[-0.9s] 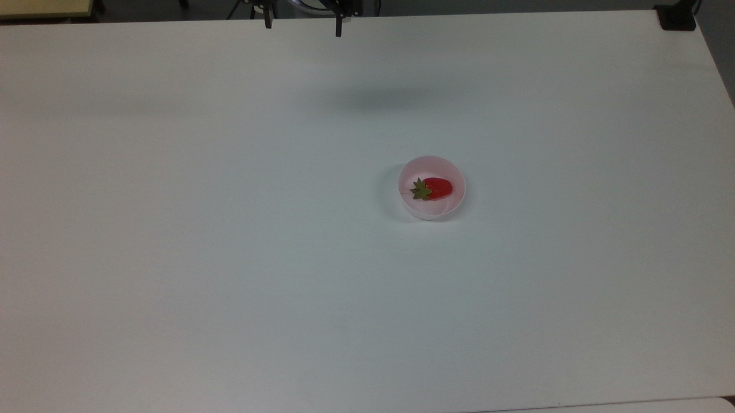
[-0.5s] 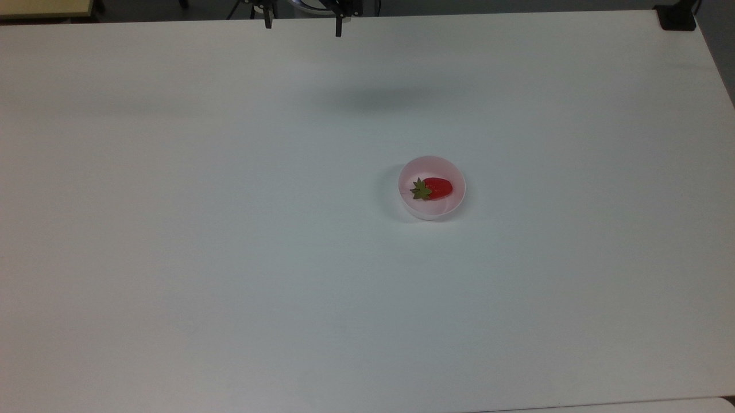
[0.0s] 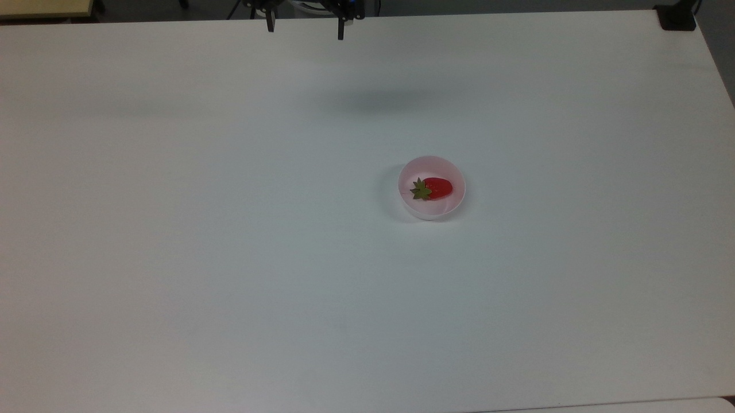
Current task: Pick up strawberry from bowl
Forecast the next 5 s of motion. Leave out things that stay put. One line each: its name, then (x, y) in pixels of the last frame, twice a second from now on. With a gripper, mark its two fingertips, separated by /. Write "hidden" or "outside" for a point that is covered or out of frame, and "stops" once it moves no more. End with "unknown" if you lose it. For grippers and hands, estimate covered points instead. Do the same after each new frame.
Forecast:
red toy strawberry: (433, 189) (433, 189) (433, 189) (433, 189) (433, 189) (429, 189) (429, 182) (401, 175) (313, 184) (242, 204) (238, 200)
black two-finger gripper: (271, 31)/(341, 39) (324, 82)/(390, 84) (387, 143)/(446, 148) (417, 174)/(461, 183) (415, 183)/(451, 191) (414, 195)/(443, 200) (415, 190)/(441, 196) (387, 181)/(412, 187) (300, 190)/(326, 194) (228, 212)/(256, 212) (206, 173)/(267, 178)

